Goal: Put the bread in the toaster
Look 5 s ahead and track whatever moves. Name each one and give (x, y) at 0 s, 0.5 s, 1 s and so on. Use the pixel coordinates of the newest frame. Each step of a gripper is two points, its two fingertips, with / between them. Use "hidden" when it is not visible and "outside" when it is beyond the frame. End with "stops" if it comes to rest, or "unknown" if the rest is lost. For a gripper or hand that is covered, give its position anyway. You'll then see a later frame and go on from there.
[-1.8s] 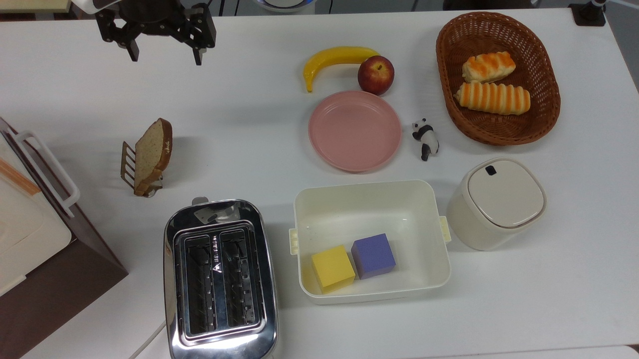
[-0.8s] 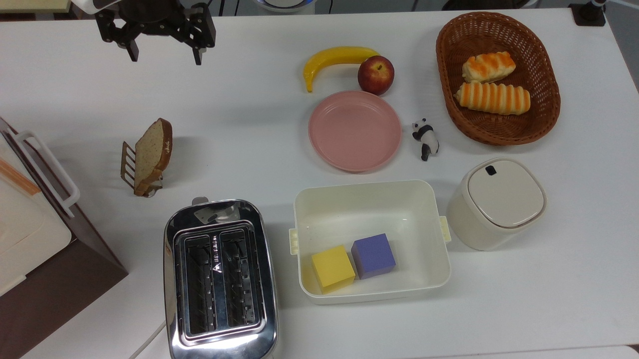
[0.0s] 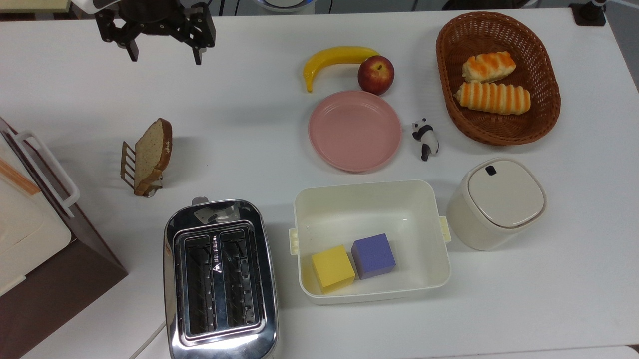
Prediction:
gripper: (138, 57)/(196, 60) (138, 57)/(196, 60) (138, 57)/(196, 60) (137, 56)/(195, 59) (127, 54)/(185, 58) (132, 94)/(184, 97) (136, 121)/(184, 124) (145, 126)/(177, 126) (147, 128)/(178, 128) stops

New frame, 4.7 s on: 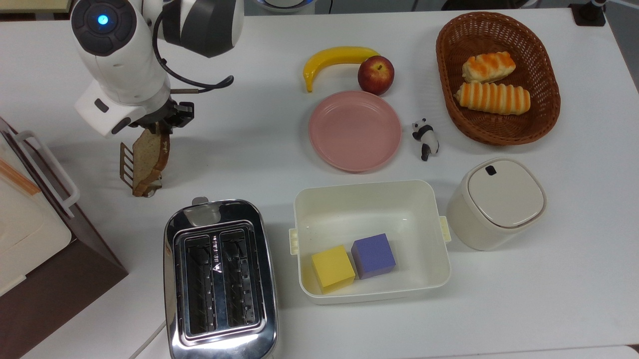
slice of bread: (152, 158) (151, 158) (151, 158) (151, 158) (150, 156) (142, 154) (125, 165) (134, 204) (150, 242) (189, 254) (197, 244)
gripper: (155, 129)/(170, 129) (142, 127)/(183, 127) (144, 130)/(186, 130) (160, 132)/(170, 132) (156, 132)/(166, 131) (141, 125)/(152, 125) (125, 123)/(137, 125) (137, 160)/(150, 163) (162, 195)/(175, 198) (196, 205)/(207, 206) (213, 196)/(224, 196)

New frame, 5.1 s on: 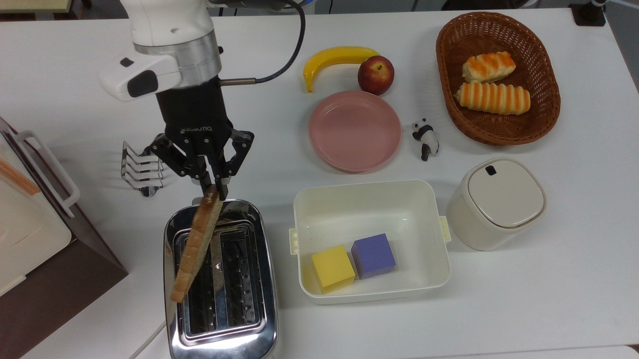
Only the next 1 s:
slice of bread: (198, 242) (196, 271) (194, 287)
gripper: (210, 196)/(222, 196) (182, 191)/(215, 192) (175, 173)/(215, 173)

